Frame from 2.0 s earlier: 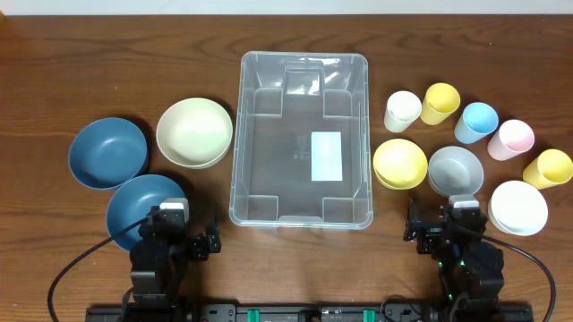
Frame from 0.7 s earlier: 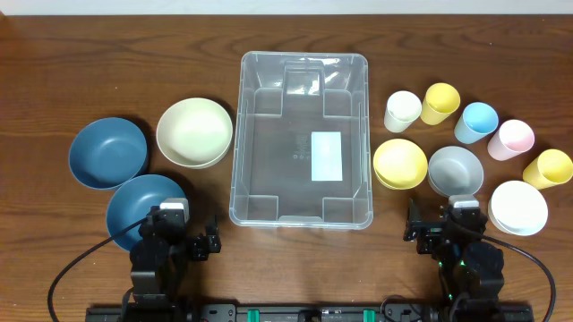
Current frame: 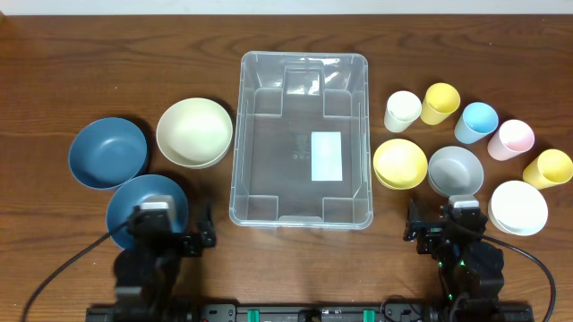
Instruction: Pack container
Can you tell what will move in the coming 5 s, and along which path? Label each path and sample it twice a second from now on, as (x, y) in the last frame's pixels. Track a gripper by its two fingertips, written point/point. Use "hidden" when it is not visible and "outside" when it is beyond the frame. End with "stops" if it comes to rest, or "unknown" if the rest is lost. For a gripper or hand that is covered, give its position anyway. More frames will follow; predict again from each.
large blue bowl: (108, 153) (108, 153) (108, 153) (108, 153) (108, 153) (107, 153) (93, 135) (121, 105) (257, 106) (307, 111) (317, 113)
robot's left gripper: (161, 198)/(206, 198) (111, 153)/(163, 141) (99, 152)/(146, 133) (45, 200)/(68, 158) (76, 198)/(92, 173) (88, 186)/(89, 184) (89, 181)/(89, 180) (81, 117)/(82, 116) (228, 105)/(229, 105) (274, 108)/(274, 108) (285, 109)/(285, 109)

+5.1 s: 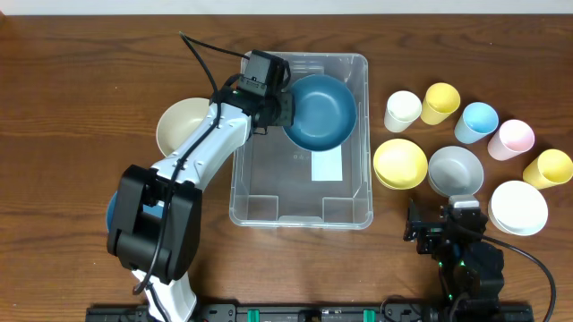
large cream bowl: (194, 133) (194, 133) (194, 133) (194, 133) (194, 132) (192, 128) (222, 98) (306, 117) (316, 117) stops
robot's left gripper: (282, 107)/(286, 107) (272, 93)/(296, 95) (163, 118)/(196, 109) (132, 140)/(156, 126) (162, 142)/(163, 142) (159, 138)/(159, 138) (186, 106)/(186, 106) (265, 110)/(266, 110) (275, 108)/(286, 110) (216, 113)/(234, 111) (91, 188)/(110, 170)

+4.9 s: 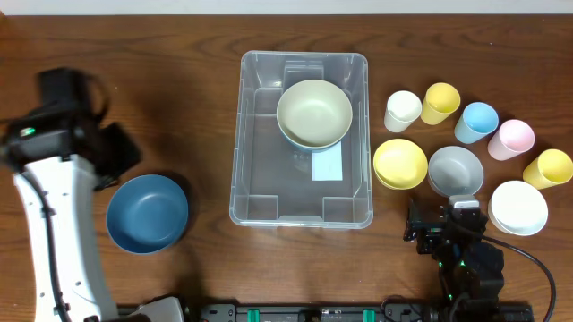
large blue bowl: (314, 119) (314, 119) (314, 119) (314, 119) (314, 119) hidden hidden (314, 119) (315, 116) (316, 111) (317, 107)
large cream bowl: (314, 115) (314, 115) (314, 115) (314, 115) (314, 115) hidden hidden (314, 115) (315, 112) (317, 107) (318, 103)
large blue bowl: (147, 214) (147, 214) (141, 205) (146, 158) (224, 102) (287, 107) (316, 112) (314, 110) (314, 107) (316, 103) (318, 99)
robot's left gripper: (111, 170)/(128, 157) (84, 233)/(102, 202) (119, 240)/(121, 236) (119, 198)/(119, 197) (208, 109)/(209, 109) (267, 110)/(268, 110) (268, 104)/(288, 107) (284, 135)/(299, 138) (303, 158)/(315, 161) (312, 144)/(324, 147) (303, 145)/(317, 148)

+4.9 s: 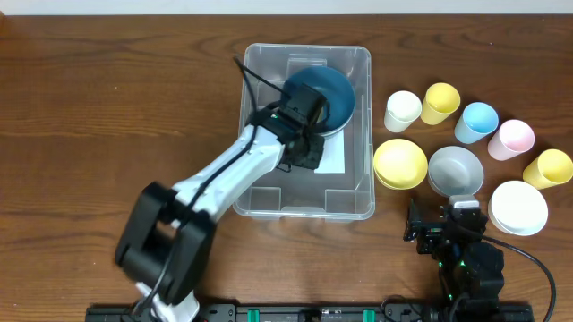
small white bowl: (517, 207) (517, 207) (517, 207) (517, 207) (517, 207) hidden (517, 207) (517, 207) (513, 207) (502, 185) (413, 122)
robot's left gripper: (304, 151)/(317, 154) (221, 109)/(253, 108) (98, 128)/(144, 103) stops
robot's right gripper: (410, 200)/(457, 197) (410, 200)/(457, 197) (410, 196)/(457, 194) (429, 194)/(470, 211) (478, 185)/(523, 217) (511, 186)/(541, 231) (533, 198)/(549, 243) (515, 216)/(525, 246) (520, 234)/(521, 236) (518, 207)/(518, 207) (410, 111)/(410, 111)

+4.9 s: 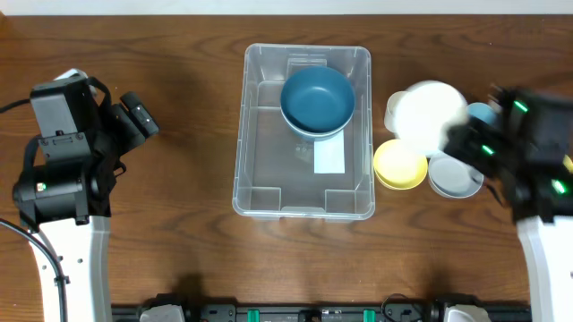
small white bowl: (431, 118) (342, 139) (283, 153) (274, 159) (277, 164) stops
small grey bowl: (456, 172) (456, 172) (456, 172) (456, 172) (456, 172) (456, 172) (456, 172) (456, 172) (456, 177) (448, 144) (331, 135)
robot's right gripper: (440, 123)/(440, 123) (319, 143)/(319, 143) (301, 156)/(301, 156) (293, 157)/(295, 157) (290, 152)/(305, 150) (453, 98)/(480, 112) (491, 164)/(512, 187) (467, 184)/(483, 202) (470, 198)/(470, 198) (471, 154)/(471, 154) (337, 130)/(337, 130)

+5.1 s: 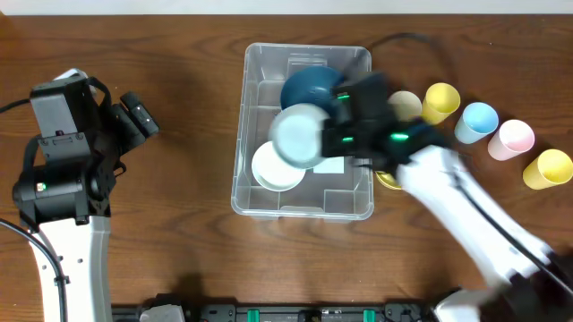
small grey bowl: (302, 136) (284, 157) (277, 165) stops
small yellow bowl: (400, 164) (400, 164) (400, 164) (400, 164) (400, 164) (402, 155) (404, 146) (355, 123) (287, 148) (272, 163) (272, 165)
robot's right gripper: (314, 140)/(314, 140) (281, 156)/(300, 153) (383, 130)/(408, 133) (401, 183)/(429, 193) (398, 177)/(420, 189) (403, 184)/(403, 184) (428, 152)/(428, 152) (380, 118)/(380, 118) (296, 151)/(296, 151) (311, 122)/(336, 119) (535, 117)/(565, 144)

